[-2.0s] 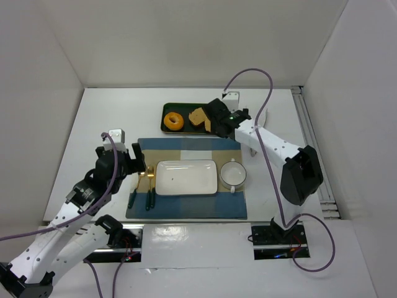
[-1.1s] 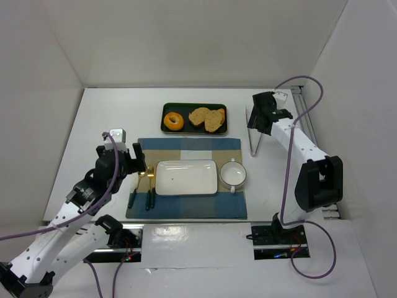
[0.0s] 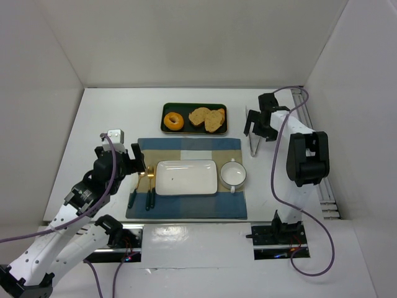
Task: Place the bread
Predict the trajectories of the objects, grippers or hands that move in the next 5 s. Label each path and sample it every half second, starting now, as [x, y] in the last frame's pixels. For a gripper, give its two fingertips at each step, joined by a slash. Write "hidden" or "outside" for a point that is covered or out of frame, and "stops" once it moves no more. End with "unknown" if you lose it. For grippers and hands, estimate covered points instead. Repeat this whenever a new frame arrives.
metal tongs: [255, 130] [255, 130] [255, 130] [254, 130] [254, 125] [249, 123] [243, 121] [239, 123] [236, 122] [235, 125] [232, 128]
robot's right gripper: [248, 135]/[266, 140] [248, 137]/[265, 141] [247, 135]/[263, 139] [249, 136]/[258, 138] [249, 133]/[258, 135] [251, 107]/[260, 109] [240, 123]/[248, 125] [235, 127]/[243, 128] [233, 125]/[241, 126] [231, 129]/[237, 130] [230, 132]/[233, 132]

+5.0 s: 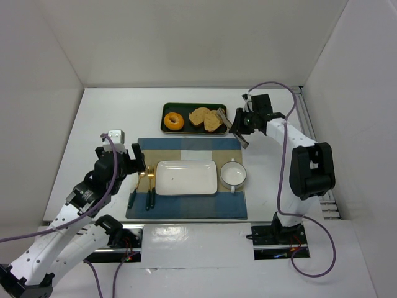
bread slice: [212, 121] [208, 111] [204, 132] [195, 159] [184, 176] stops
metal tongs: [232, 128] [229, 118] [229, 136] [223, 158] [212, 171] [211, 171] [208, 166] [203, 151] [222, 129] [256, 111] [263, 123]
robot's right gripper: [230, 131]/[233, 132] [227, 123]/[231, 122] [229, 142]/[232, 141] [222, 164]/[224, 163] [212, 176]/[214, 175] [211, 176]/[214, 175] [208, 176]/[216, 173] [204, 160]/[212, 156] [221, 131]/[231, 130] [252, 113]/[263, 115] [258, 127]/[268, 129]

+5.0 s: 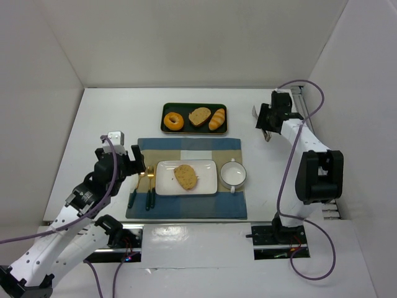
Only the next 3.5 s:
metal tongs: [263, 122] [260, 132] [259, 133] [259, 133] [259, 130] stops
robot's right gripper: [258, 126]/[268, 128] [256, 137]/[266, 139] [256, 137]/[265, 139] [255, 138]/[265, 140] [253, 135]/[265, 138] [251, 134]/[267, 138] [252, 128]/[270, 131] [236, 99]/[257, 103]

